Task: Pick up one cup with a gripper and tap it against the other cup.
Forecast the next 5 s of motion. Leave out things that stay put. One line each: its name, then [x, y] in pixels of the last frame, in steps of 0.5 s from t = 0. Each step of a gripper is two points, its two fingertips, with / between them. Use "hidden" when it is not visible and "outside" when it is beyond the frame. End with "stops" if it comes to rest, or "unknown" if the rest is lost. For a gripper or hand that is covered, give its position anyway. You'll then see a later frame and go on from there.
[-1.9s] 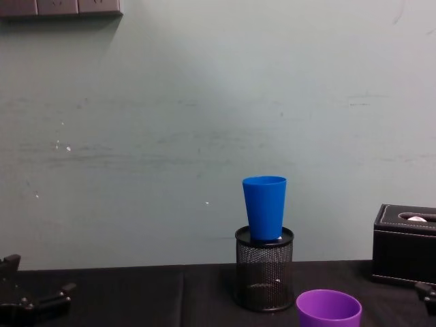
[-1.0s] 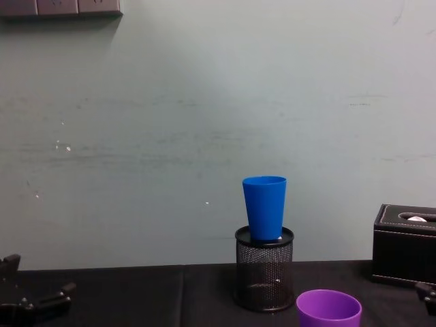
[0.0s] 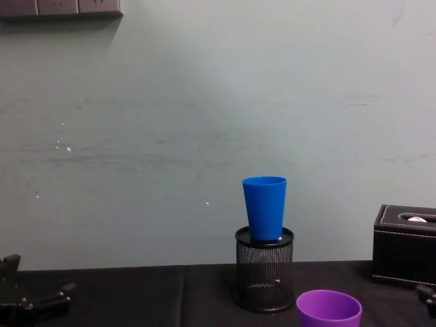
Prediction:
robot's right gripper: [422, 294]/outside outside [432, 311]/outside [406, 323]/outside outside/[424, 302] outside/[401, 309] outside/[383, 318] outside/[369, 316] outside/[354, 310] outside/[341, 303] [288, 324]/[332, 299]

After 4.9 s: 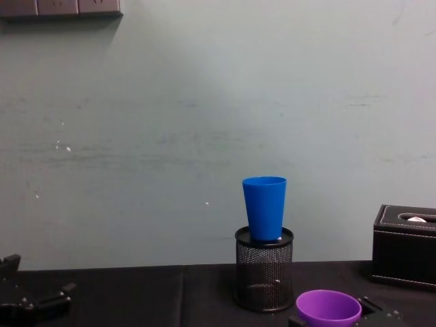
purple plastic cup: [328, 323] [328, 323] [328, 323] [328, 323] [328, 312] [327, 299] [327, 285] [332, 272] [338, 259] [345, 245] [345, 245]
robot's right gripper: [290, 325]/[334, 300] [288, 325]/[332, 300] [293, 321]/[327, 301] [293, 321]/[326, 302] [294, 321]/[326, 302] [291, 301]/[324, 284] [290, 270]/[323, 255] [309, 226]/[342, 213] stops

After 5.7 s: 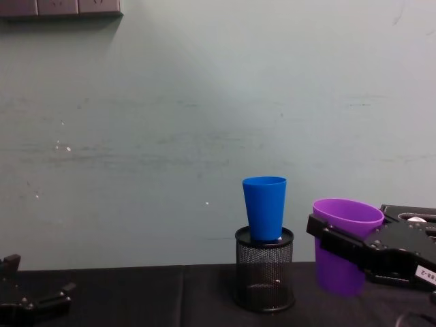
purple plastic cup: [345, 245] [345, 245] [343, 243] [337, 236] [329, 227] [319, 214] [310, 204] [303, 198] [298, 196] [293, 192] [290, 189]
robot's right gripper: [310, 223]/[344, 211] [310, 223]/[344, 211] [310, 223]/[344, 211] [306, 216]/[339, 205] [299, 205]/[333, 196] [289, 191]/[322, 184] [282, 183]/[315, 177] [275, 177]/[308, 171] [271, 176]/[303, 169] [266, 171]/[298, 164] [264, 169]/[295, 162]

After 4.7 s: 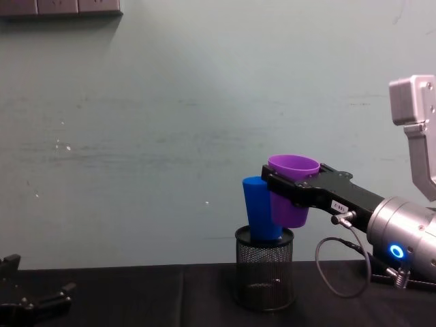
purple plastic cup: [292, 191] [289, 188] [289, 187] [288, 187] [290, 188] [293, 189] [297, 192] [303, 197] [309, 203] [314, 212] [320, 217]
robot's right gripper: [265, 172]/[297, 164] [263, 169]/[294, 162] [263, 168]/[293, 162] [262, 168]/[293, 161] [262, 168]/[293, 161] [264, 169]/[295, 162] [268, 170]/[300, 163] [275, 178]/[307, 170] [280, 183]/[312, 175] [283, 191]/[315, 182] [288, 195]/[320, 185]

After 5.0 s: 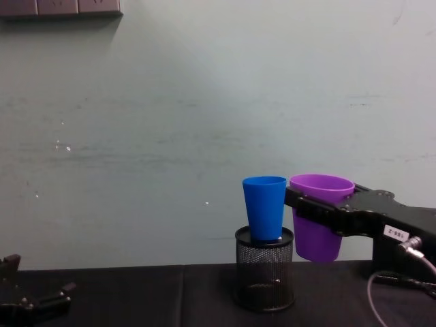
purple plastic cup: [320, 217] [324, 224] [327, 231] [331, 241] [337, 263] [343, 287] [346, 309] [345, 319] [341, 322] [331, 319] [328, 319]
robot's right gripper: [288, 195]/[320, 185] [292, 210]/[324, 198] [296, 215]/[328, 203] [295, 215]/[327, 202] [303, 238]/[334, 224] [307, 268]/[338, 252] [313, 293]/[344, 275] [310, 314]/[341, 294] [307, 318]/[338, 298] [297, 311]/[328, 292] [294, 313]/[325, 294]

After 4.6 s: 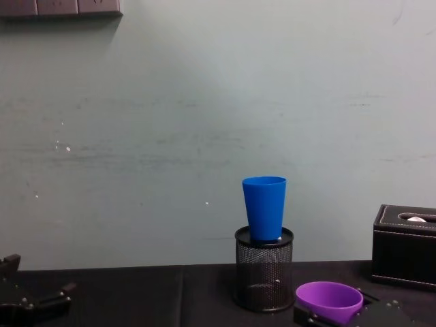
robot's right gripper: [296, 312]/[327, 293] [295, 313]/[325, 293] [295, 313]/[325, 294] [291, 317]/[331, 291] [291, 317]/[331, 291] [292, 311]/[332, 286] [294, 294]/[335, 270] [296, 275]/[338, 253] [298, 264]/[341, 245] [306, 260]/[351, 241] [308, 262]/[353, 242]

